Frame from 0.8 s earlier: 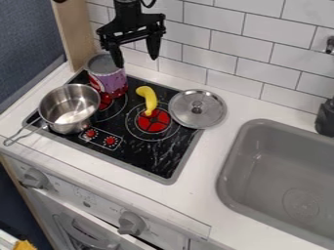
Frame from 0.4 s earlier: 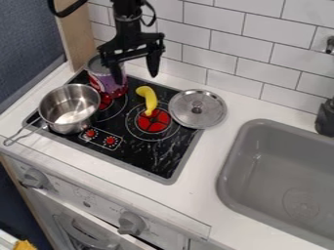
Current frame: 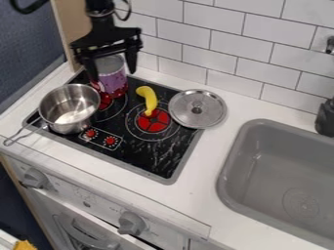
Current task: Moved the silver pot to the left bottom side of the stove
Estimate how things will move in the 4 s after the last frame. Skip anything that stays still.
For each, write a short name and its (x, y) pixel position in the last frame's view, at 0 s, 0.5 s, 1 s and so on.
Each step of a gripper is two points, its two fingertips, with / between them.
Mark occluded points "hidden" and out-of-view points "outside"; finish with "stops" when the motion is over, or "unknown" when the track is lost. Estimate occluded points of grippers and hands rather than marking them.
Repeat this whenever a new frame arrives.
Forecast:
silver pot: (68, 109) (68, 109) (68, 109) (70, 109) (76, 102) (77, 91) (128, 106) (162, 141) (169, 155)
black robot gripper: (95, 81)/(132, 73) (55, 95)/(92, 88) (32, 111)/(68, 103) (37, 115)/(62, 114) (46, 116)/(54, 114) (45, 104)/(54, 100) (92, 116)/(102, 113) (127, 149)/(137, 147) (133, 163)/(144, 162)

